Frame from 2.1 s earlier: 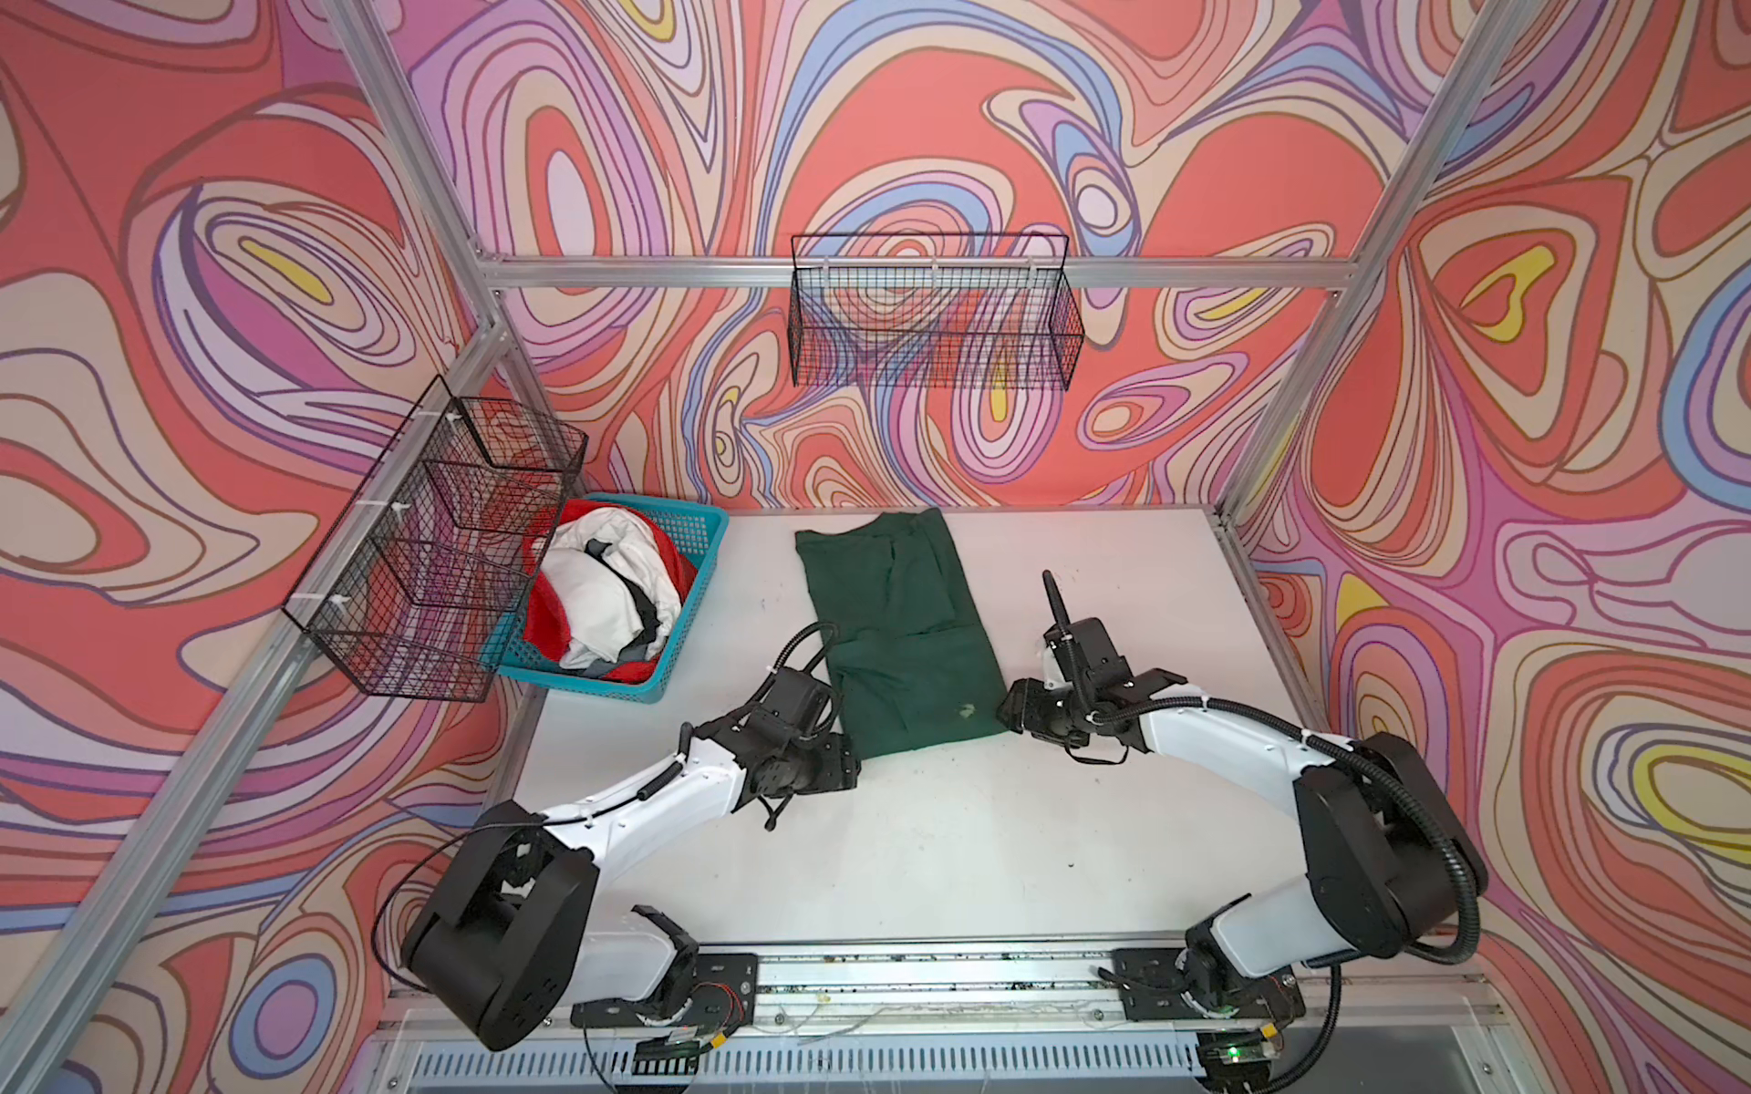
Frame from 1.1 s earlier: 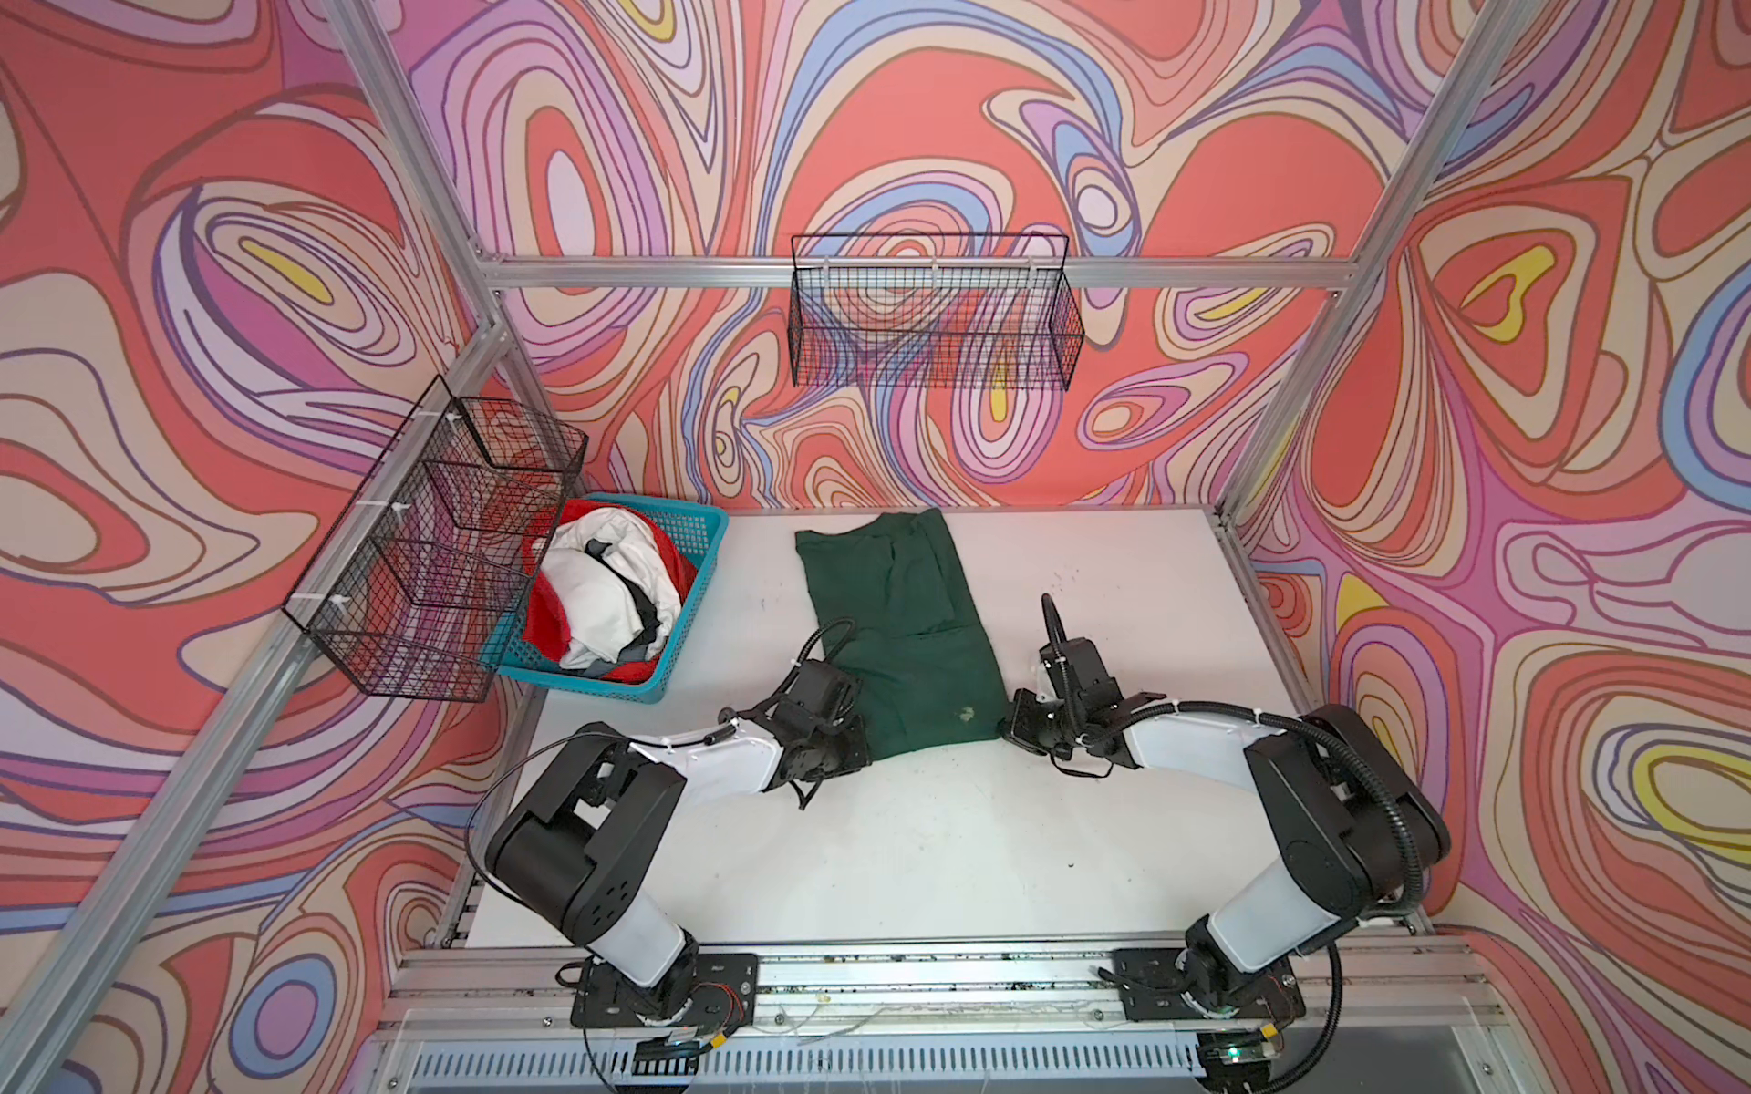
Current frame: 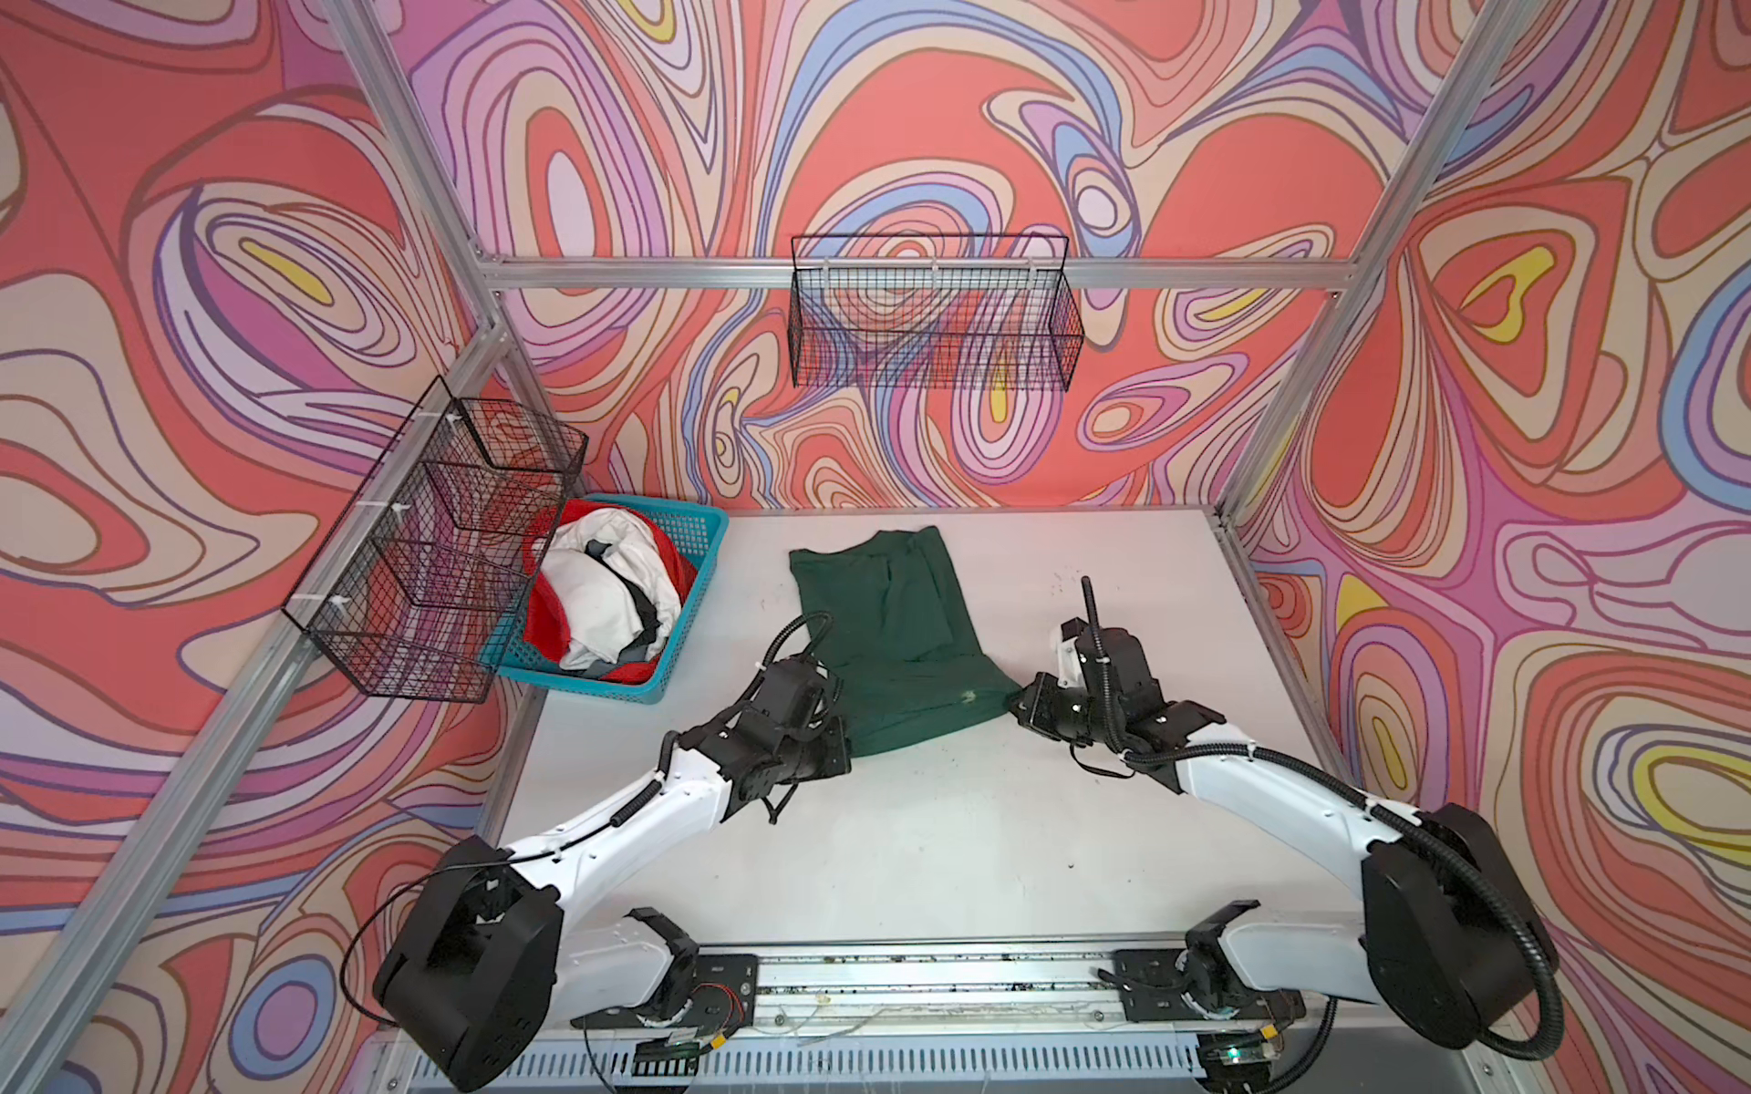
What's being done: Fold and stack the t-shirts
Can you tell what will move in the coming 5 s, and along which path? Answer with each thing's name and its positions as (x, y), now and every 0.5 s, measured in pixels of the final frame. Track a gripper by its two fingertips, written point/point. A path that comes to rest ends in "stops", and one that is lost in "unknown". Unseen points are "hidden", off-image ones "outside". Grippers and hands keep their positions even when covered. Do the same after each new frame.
dark green t-shirt: (895, 643) (897, 681) (892, 681) (890, 678) (892, 670) (891, 666) (889, 667) (889, 667) (888, 668) (898, 665) (993, 626)
robot's left gripper: (845, 748)/(846, 748) (842, 788)/(843, 788) (820, 750)/(821, 750) (810, 700)/(811, 699) (814, 650)/(815, 650) (804, 629)/(815, 625) (775, 592)/(822, 582) (785, 660)/(831, 647) (793, 655)/(838, 642) (787, 657)/(836, 643) (776, 651)/(833, 636)
robot's right gripper: (1008, 701)/(1008, 701) (1006, 723)/(1006, 723) (993, 694)/(993, 694) (974, 643)/(974, 643) (964, 600)/(964, 600) (939, 578)/(952, 585) (944, 589)/(980, 601) (942, 624)/(979, 636) (937, 633)/(953, 638) (956, 631)/(956, 631) (1051, 579)/(1051, 579)

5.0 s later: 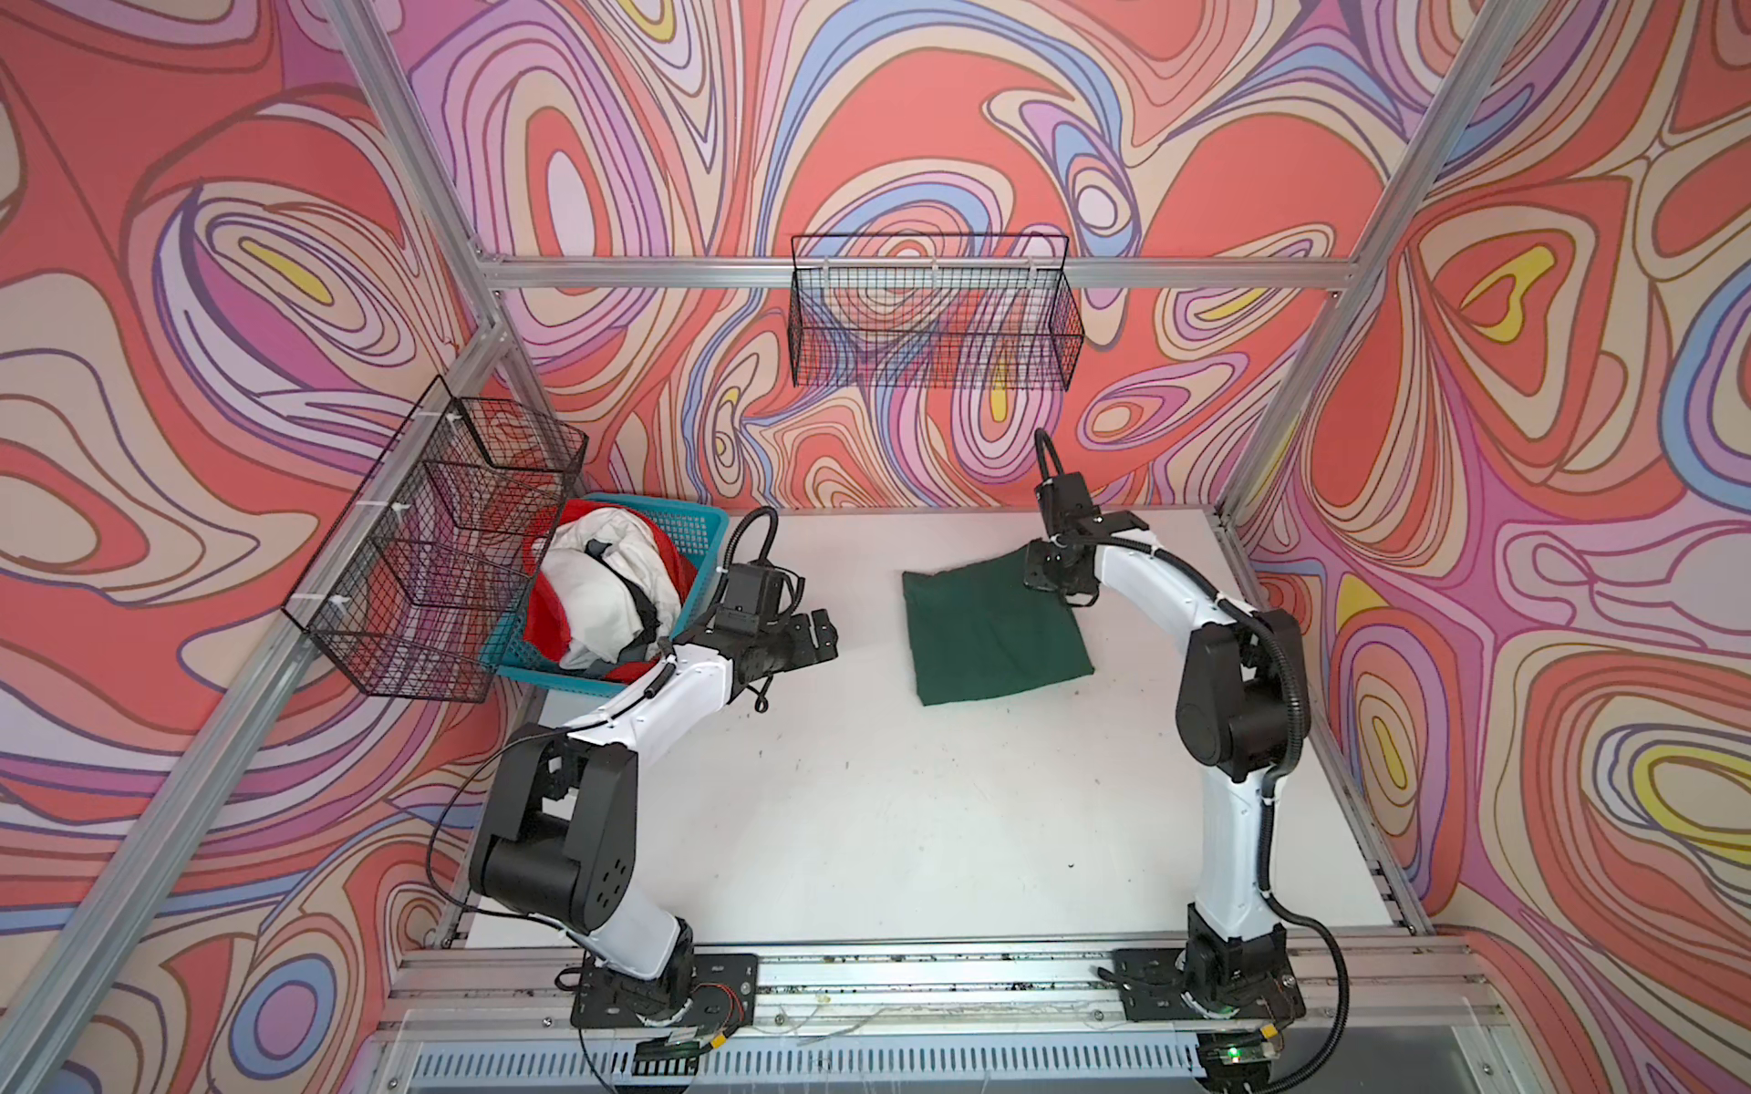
dark green t-shirt: (993, 626) (1074, 596) (1129, 575) (1149, 571) (1164, 571) stops
robot's left gripper: (776, 651)/(833, 636) (778, 660)/(836, 644) (775, 652)/(830, 634) (772, 651)/(827, 632) (773, 654)/(828, 635) (771, 653)/(828, 635) (708, 655)/(774, 637) (654, 677)/(725, 661) (666, 670)/(733, 665) (667, 646)/(733, 641) (667, 663)/(733, 658)
robot's right gripper: (1051, 579)/(1051, 579) (1137, 520)/(1137, 520) (1182, 525)/(1183, 525) (1206, 521)/(1206, 521) (1213, 516)/(1247, 522) (1209, 523)/(1274, 538) (1165, 552)/(1234, 576) (1144, 640)/(1209, 664) (1137, 646)/(1201, 669) (1132, 651)/(1198, 668) (1120, 627)/(1184, 641)

